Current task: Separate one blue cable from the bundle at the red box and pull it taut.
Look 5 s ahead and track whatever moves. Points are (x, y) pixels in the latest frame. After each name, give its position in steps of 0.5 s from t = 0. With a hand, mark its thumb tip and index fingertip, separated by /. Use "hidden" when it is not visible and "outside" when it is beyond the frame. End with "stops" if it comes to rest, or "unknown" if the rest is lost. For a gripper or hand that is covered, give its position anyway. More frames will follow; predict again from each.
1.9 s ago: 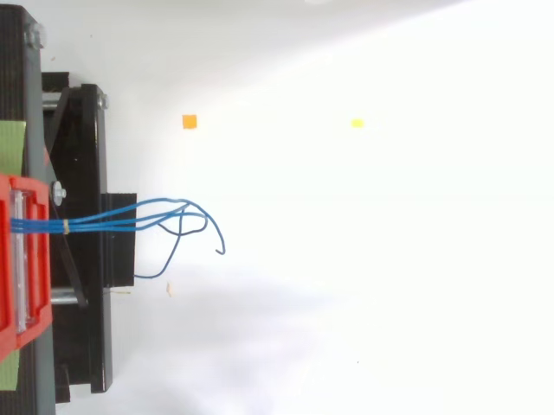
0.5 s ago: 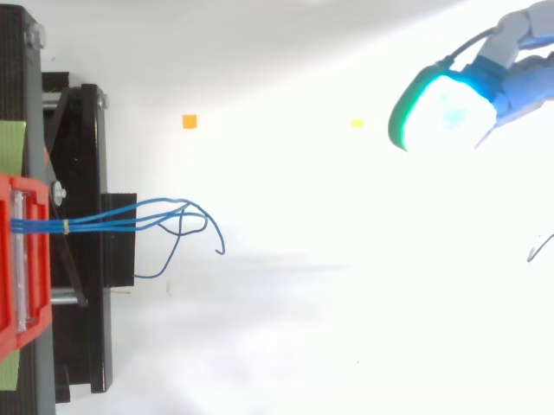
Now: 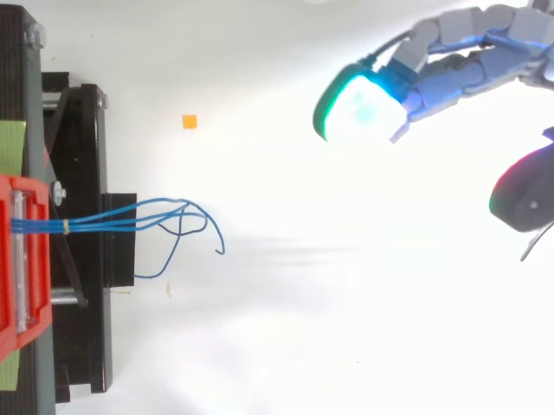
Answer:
robot hand with glowing fingertips: (495, 205)/(341, 138) (396, 183)/(280, 116) (302, 192)/(203, 128) (265, 214)/(176, 155) (211, 229)/(135, 181) (178, 220)/(102, 186) (183, 230)/(101, 211) (182, 241)/(107, 235) (184, 246)/(109, 240) (183, 246)/(111, 243) (180, 246)/(113, 243)

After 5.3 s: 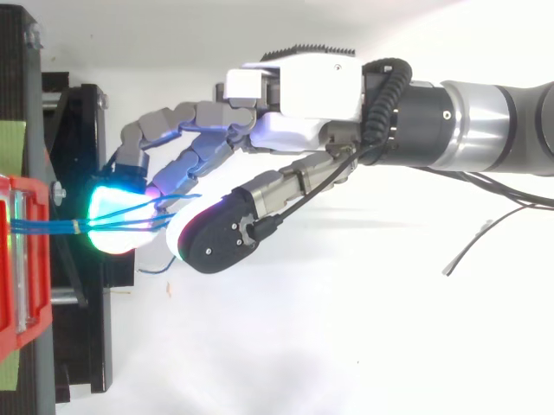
blue cable: (142, 205) (145, 206) (145, 206) (146, 210) (149, 217) (151, 222) (152, 227) stops
blue cable: (136, 222) (138, 223) (138, 224) (139, 227) (141, 234) (142, 240) (141, 243) (140, 247) stops
blue cable: (132, 231) (136, 232) (136, 232) (137, 236) (139, 242) (139, 248) (136, 253) (134, 258) (130, 281) (123, 298) (125, 296)
small tan band: (75, 227) (83, 228) (83, 229) (81, 231) (81, 236) (86, 240) (91, 242) (97, 244) (98, 266) (96, 283) (97, 282)
robot hand with glowing fingertips: (177, 247)/(113, 244) (174, 247)/(123, 246) (167, 246)/(120, 246) (155, 246)/(112, 249) (148, 248)/(107, 255) (153, 257)/(113, 260) (159, 272)/(119, 263) (166, 287)/(126, 267) (171, 290)/(130, 267) (163, 273)/(132, 266) (158, 266)/(131, 267)

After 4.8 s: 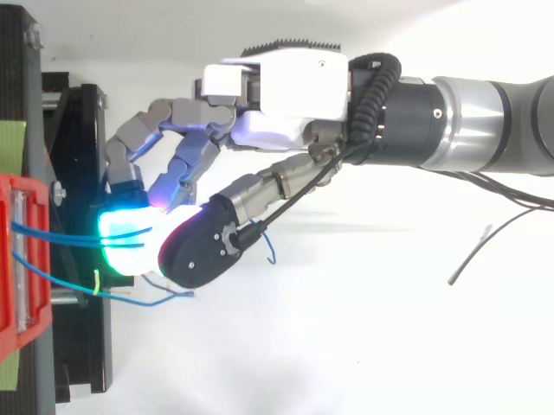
blue cable: (152, 228) (152, 233) (151, 236) (151, 237) (151, 241) (150, 245) (149, 248) (151, 242) (150, 239) stops
blue cable: (139, 246) (138, 254) (135, 265) (132, 280) (129, 285) (126, 288) (127, 289) (127, 288) (127, 287) (127, 285) (127, 279)
small tan band: (97, 282) (97, 282) (97, 283) (95, 285) (94, 288) (93, 291) (93, 291) (93, 290) (93, 290) stops
robot hand with glowing fingertips: (158, 263)/(132, 265) (157, 271)/(131, 269) (161, 284)/(130, 271) (174, 302)/(130, 274) (162, 274)/(126, 276) (146, 248)/(122, 279) (144, 271)/(120, 280) (145, 253)/(123, 278) (145, 254)/(126, 275) (145, 256)/(130, 272) (158, 256)/(145, 269)

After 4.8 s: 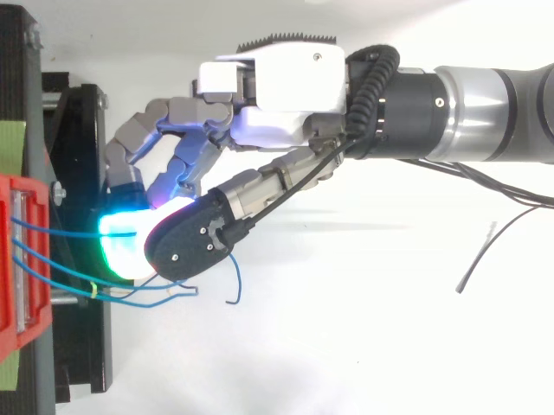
blue cable: (149, 236) (154, 235) (158, 233) (163, 223) (174, 206) (177, 205) (173, 214) (171, 220) (167, 223) (165, 229) (163, 234)
blue cable: (127, 284) (127, 272) (126, 259) stops
blue cable: (124, 301) (125, 308) (126, 315) stops
small tan band: (94, 290) (100, 298) (107, 307) stops
robot hand with glowing fingertips: (145, 257)/(132, 270) (178, 255)/(165, 267) (211, 253)/(199, 264) (220, 223)/(208, 243) (199, 189)/(192, 217) (197, 194)/(185, 215) (213, 218)/(187, 224) (211, 228)/(187, 229) (200, 230)/(183, 232) (203, 248)/(184, 239) (205, 261)/(185, 245)

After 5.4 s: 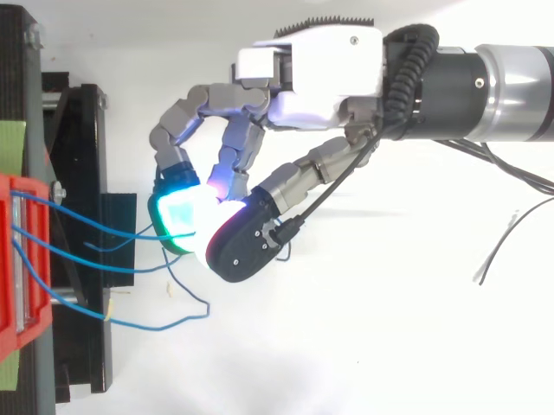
blue cable: (164, 234) (168, 230) (171, 226) (172, 220) (171, 217) (170, 222) (176, 224) (205, 218) (213, 204) (216, 198) (216, 198)
blue cable: (126, 316) (126, 316) (126, 316) (126, 316) (127, 317) (127, 320) (124, 329) (122, 343) (119, 348) stops
small tan band: (108, 310) (108, 310) (108, 310) (108, 310) (109, 311) (109, 315) (108, 324) (107, 336) (104, 341) stops
robot hand with glowing fingertips: (204, 259)/(187, 244) (199, 253)/(185, 241) (199, 248)/(186, 240) (201, 239)/(188, 235) (206, 231)/(194, 230) (213, 237)/(203, 237) (235, 242)/(225, 238) (300, 239)/(283, 230) (310, 218)/(297, 213) (314, 210)/(302, 207) (314, 210)/(302, 207)

